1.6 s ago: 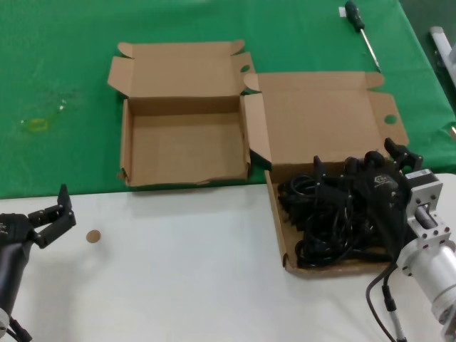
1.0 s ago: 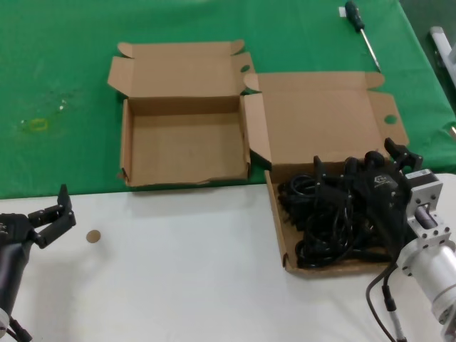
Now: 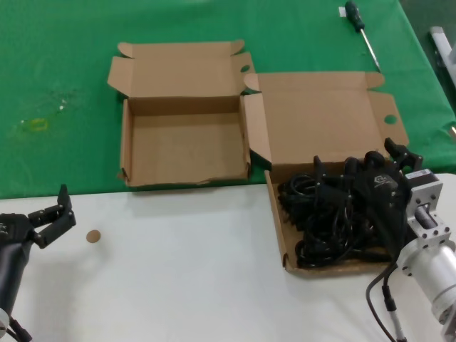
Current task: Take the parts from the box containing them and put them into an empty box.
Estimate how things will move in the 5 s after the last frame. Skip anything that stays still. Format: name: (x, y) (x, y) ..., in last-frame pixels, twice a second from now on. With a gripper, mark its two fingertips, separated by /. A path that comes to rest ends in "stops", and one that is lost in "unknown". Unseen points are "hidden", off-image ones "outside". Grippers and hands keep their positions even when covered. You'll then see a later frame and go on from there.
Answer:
robot's left gripper: outside/(65, 186) outside/(65, 186) outside/(65, 186) outside/(65, 186) outside/(65, 186) outside/(65, 186) outside/(64, 185) outside/(59, 183) (9, 180)/(45, 178) (19, 178)/(35, 177) (24, 177)/(30, 177)
robot's right gripper: (319, 161)/(387, 144) (319, 161)/(387, 144) (319, 161)/(387, 144) (319, 161)/(387, 144) (319, 161)/(387, 144) (319, 161)/(387, 144) (319, 161)/(387, 144) (319, 161)/(387, 144) (321, 163)/(388, 145) (317, 173)/(379, 138) (323, 199)/(354, 132)

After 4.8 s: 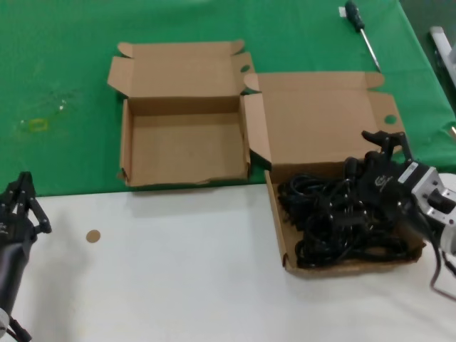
bundled black power cord: (343, 202) (343, 202) (343, 202) (343, 202) (343, 201) (342, 200) (341, 199) (335, 193) (291, 175) (226, 152) (209, 143)
robot's right gripper: (318, 191)/(365, 136) (339, 207)/(342, 132) (359, 200)/(334, 133) (374, 219)/(342, 158) (368, 214)/(340, 163) (354, 198)/(339, 170) (354, 195)/(346, 180) (349, 188)/(343, 173) (305, 174)/(301, 158) (243, 152)/(239, 137) (207, 145)/(205, 130)

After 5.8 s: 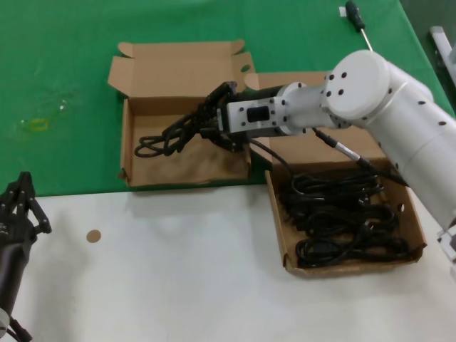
bundled black power cord: (182, 130) (181, 130) (185, 150) stops
robot's left gripper: (24, 177)/(30, 177) (24, 177)/(30, 177) (24, 177)/(30, 177) (24, 177)/(31, 177) (19, 178)/(35, 177) (7, 181)/(46, 178) outside/(58, 182) outside/(64, 185) stops
robot's right gripper: (199, 129)/(197, 115) (196, 126)/(194, 109) (195, 132)/(190, 98) (196, 135)/(188, 78) (190, 146)/(195, 78) (195, 149)/(222, 85) (219, 149)/(264, 96) (260, 152)/(319, 115) (311, 160)/(378, 140) (319, 162)/(387, 144) (319, 162)/(387, 144)

